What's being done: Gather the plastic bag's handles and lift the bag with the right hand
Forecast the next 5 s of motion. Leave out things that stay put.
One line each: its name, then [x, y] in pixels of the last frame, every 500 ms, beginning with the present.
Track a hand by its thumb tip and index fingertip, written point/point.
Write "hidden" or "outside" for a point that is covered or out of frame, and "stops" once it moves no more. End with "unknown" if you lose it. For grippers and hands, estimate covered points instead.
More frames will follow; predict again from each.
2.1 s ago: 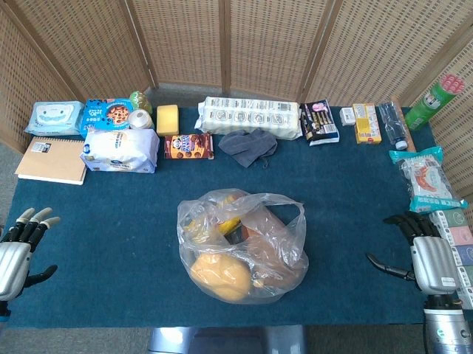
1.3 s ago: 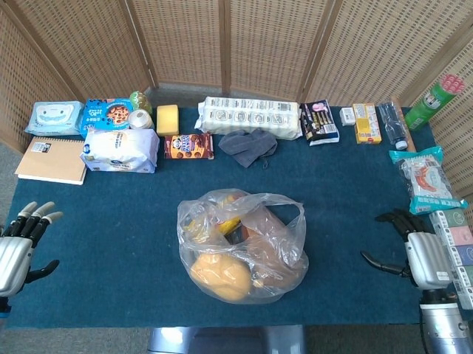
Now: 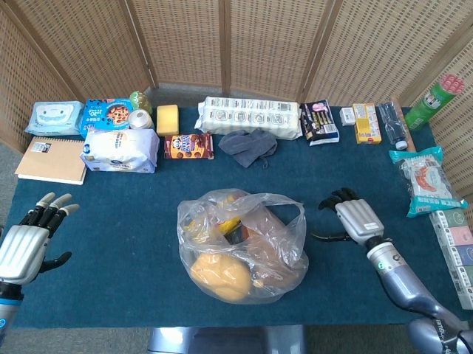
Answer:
clear plastic bag of groceries: [242, 246] [242, 246] [242, 245] [242, 244] [241, 242] [241, 242] [241, 243] [239, 239] [238, 235] stops
left robot hand: [71, 254]/[79, 206] [69, 254]/[77, 207] [69, 254]/[77, 208] [72, 254]/[81, 208] [77, 255]/[86, 209] [79, 257]/[90, 211] [78, 256]/[88, 210] [78, 254]/[87, 209] [88, 244]/[98, 199] [129, 230]/[144, 190] [178, 225]/[197, 199]
right robot hand: [311, 235]/[319, 208] [297, 237]/[307, 213] [287, 224]/[287, 214] [287, 201]/[267, 213] [313, 173]/[262, 198] [317, 173]/[266, 190] [310, 171]/[269, 196] [323, 163]/[279, 192] [336, 152]/[289, 179] stops

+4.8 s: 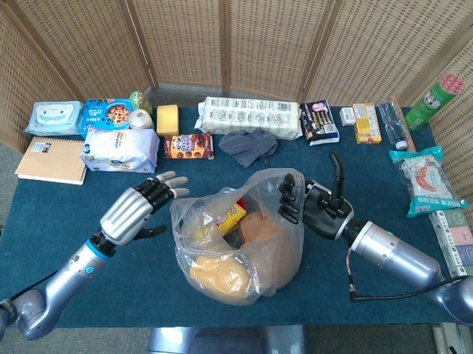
left robot hand: [166, 227]/[188, 192] [197, 223]/[210, 209] [198, 206]/[209, 195] [206, 197]/[214, 185] [215, 186]/[222, 174] [226, 179]/[238, 162] [230, 180]/[248, 161] [235, 177]/[255, 152] [234, 175]/[256, 149] [244, 178]/[267, 151] [250, 176]/[275, 152]
right robot hand: [333, 153]/[287, 180] [338, 153]/[291, 178] [334, 155]/[290, 180] [326, 161]/[277, 186] [321, 169]/[263, 195] [315, 173]/[258, 197] [314, 169]/[252, 193] [313, 168]/[248, 188] [312, 173]/[245, 193] [302, 170]/[238, 187] [296, 173]/[231, 189]

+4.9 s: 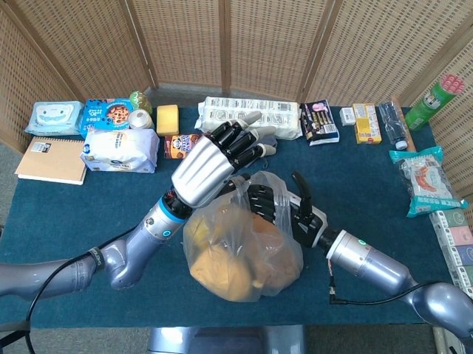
clear plastic bag of groceries: [243, 239] [243, 240] [243, 241] [243, 242] [243, 242] [242, 242] [243, 241] [244, 239] [244, 237] [245, 236] [251, 230]
left robot hand: [249, 176]/[274, 152] [253, 177]/[280, 153] [259, 178]/[289, 154] [262, 177]/[291, 153] [262, 175]/[291, 149] [262, 175]/[289, 146] [259, 176]/[285, 145] [247, 181]/[274, 145] [234, 188]/[259, 146] [210, 195]/[226, 148] [162, 212]/[169, 164]
right robot hand: [295, 173]/[231, 189] [301, 173]/[234, 190] [296, 173]/[231, 194] [291, 173]/[225, 194] [286, 178]/[222, 205] [286, 179]/[231, 210] [289, 177]/[243, 209] [294, 171]/[251, 203] [299, 165]/[256, 194] [302, 160]/[261, 187] [295, 163]/[270, 177]

